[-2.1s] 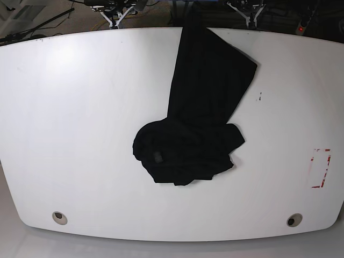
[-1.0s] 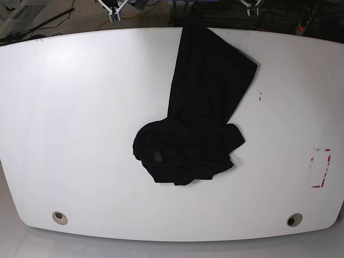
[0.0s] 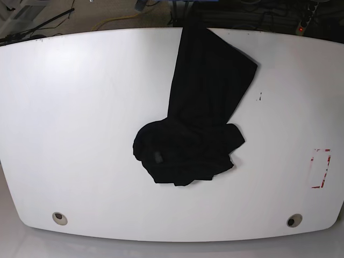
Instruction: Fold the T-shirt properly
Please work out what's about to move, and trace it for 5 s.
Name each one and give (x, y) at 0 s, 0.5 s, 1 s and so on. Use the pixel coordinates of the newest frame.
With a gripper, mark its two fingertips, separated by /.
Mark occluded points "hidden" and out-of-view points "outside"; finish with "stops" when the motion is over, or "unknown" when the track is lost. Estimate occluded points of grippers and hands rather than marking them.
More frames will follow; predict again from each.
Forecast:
black T-shirt: (197, 114) (197, 114) (197, 114) (197, 114) (197, 114) (198, 114) (202, 115) (203, 114) stops
robot's left gripper: outside (297, 14)/(272, 14) (286, 49)/(254, 45) (272, 68)/(240, 62) (257, 79)/(226, 72) (253, 80)/(228, 73) (244, 76)/(241, 76) (245, 75)/(243, 74) stops
robot's right gripper: outside (124, 15)/(107, 20) (129, 44)/(112, 47) (132, 47)/(115, 50) (131, 65)/(114, 68) (132, 96)/(114, 100) (152, 125)/(137, 136) (172, 144)/(160, 156) (177, 146)/(162, 160) (187, 142)/(172, 155) (184, 151)/(178, 155)

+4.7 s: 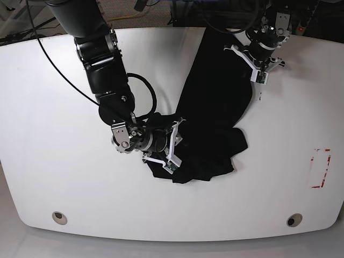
black T-shirt: (204, 114) (206, 114) (207, 113) (210, 113) (219, 119) (214, 162) (241, 200) (214, 165) (190, 120) (183, 106) (181, 102)
robot's left gripper: (246, 75)/(244, 74) (247, 75)/(244, 74) (249, 75)/(246, 74) (252, 76)/(249, 75) (274, 89)/(271, 88) (300, 131)/(297, 130) outside/(342, 170) (332, 150)/(329, 149) (311, 108)/(308, 106) (306, 76)/(304, 75) (303, 71)/(301, 70)
robot's right gripper: (187, 144)/(180, 150) (181, 151)/(179, 152) (186, 148)/(184, 149) (188, 151)/(187, 151) (154, 188)/(152, 189) (127, 241)/(126, 242) outside (75, 233)/(74, 234) (79, 144)/(78, 144) (80, 106)/(79, 106) (87, 108)/(65, 113)

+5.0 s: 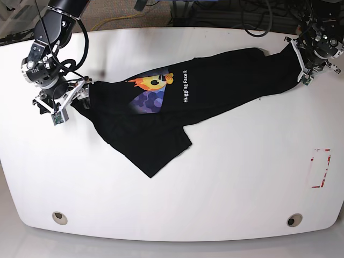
black T-shirt: (181, 102) (181, 102) (181, 102) (181, 102) (177, 105) (182, 128) (205, 195) (207, 206) (192, 160) (183, 127) (184, 117)
robot's left gripper: (303, 71)/(301, 70) (303, 71)/(300, 70) (302, 72)/(300, 70) (302, 72)/(300, 70) (303, 85)/(300, 83) (302, 128)/(300, 127) (332, 199)/(329, 197) (342, 219)/(339, 218) (310, 147)/(308, 145) (303, 104)/(300, 102) (300, 94)/(297, 92)
robot's right gripper: (87, 108)/(65, 113) (92, 134)/(72, 138) (115, 137)/(97, 141) (129, 138)/(111, 142) (119, 142)/(118, 142) (103, 188)/(102, 189) outside outside (74, 184)/(73, 185) (81, 119)/(80, 119) (86, 93)/(85, 93)

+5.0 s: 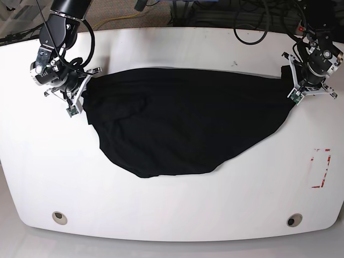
black T-shirt: (184, 117) (185, 112) (188, 110) (189, 109) (189, 108) (190, 109) (189, 117) (203, 146) (208, 192) (201, 188) (190, 139)
robot's left gripper: (300, 94)/(297, 92) (305, 89)/(293, 79) (321, 93)/(312, 80) (321, 99)/(310, 86) (313, 87)/(301, 80) (303, 82)/(296, 79) (307, 105)/(306, 104) (330, 145)/(329, 144) outside outside (318, 139)/(317, 138)
robot's right gripper: (86, 93)/(85, 93) (86, 90)/(85, 91) (87, 90)/(86, 90) (88, 90)/(87, 90) (91, 90)/(90, 90) (91, 90)/(90, 90) (87, 105)/(86, 105) (70, 161)/(69, 161) (61, 235)/(59, 235) (55, 231)/(54, 232) (69, 141)/(68, 141)

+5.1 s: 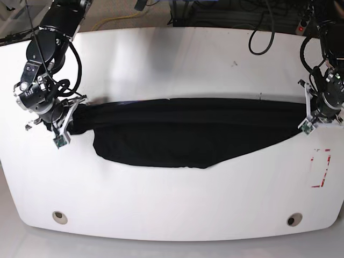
black T-shirt: (188, 128) (201, 103) (198, 98) (198, 98) (198, 98) (198, 98) (199, 98) (201, 99) (202, 101) stops
robot's left gripper: (314, 126)/(313, 125) (301, 75)/(300, 74) (309, 65)/(301, 55) (324, 99)/(306, 86) (307, 119)/(289, 108) (294, 112)/(277, 103) (288, 109)/(277, 104) (288, 111)/(284, 108) (291, 109)/(284, 105) (288, 108)/(286, 107) (289, 120)/(288, 120)
robot's right gripper: (70, 129)/(69, 129) (82, 84)/(81, 84) (83, 68)/(74, 71) (94, 65)/(78, 70) (95, 66)/(81, 71) (95, 71)/(81, 76) (95, 72)/(81, 76) (98, 72)/(84, 76) (98, 72)/(84, 76) (98, 72)/(84, 76) (98, 75)/(84, 79)

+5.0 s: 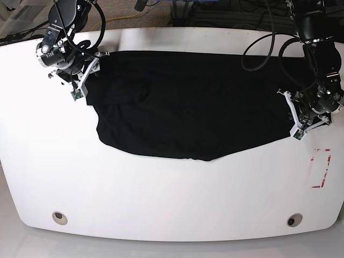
black T-shirt: (203, 102) (205, 104) (212, 104) (213, 104) (212, 109) (221, 139) (223, 193) (198, 212) (198, 176) (202, 138) (203, 117)
robot's left gripper: (289, 120)/(288, 120) (310, 138)/(310, 137) (324, 99)/(323, 99) (323, 94)/(322, 94) (321, 111)/(321, 111) (322, 165)/(322, 165) outside outside outside (336, 119)/(336, 118) (331, 80)/(330, 80)
robot's right gripper: (98, 75)/(84, 79) (96, 86)/(82, 90) (97, 88)/(83, 92) (106, 86)/(93, 90) (98, 96)/(98, 96) (70, 167)/(69, 167) (65, 255)/(64, 255) outside (57, 210)/(56, 211) (70, 124)/(69, 124) (92, 69)/(91, 69)

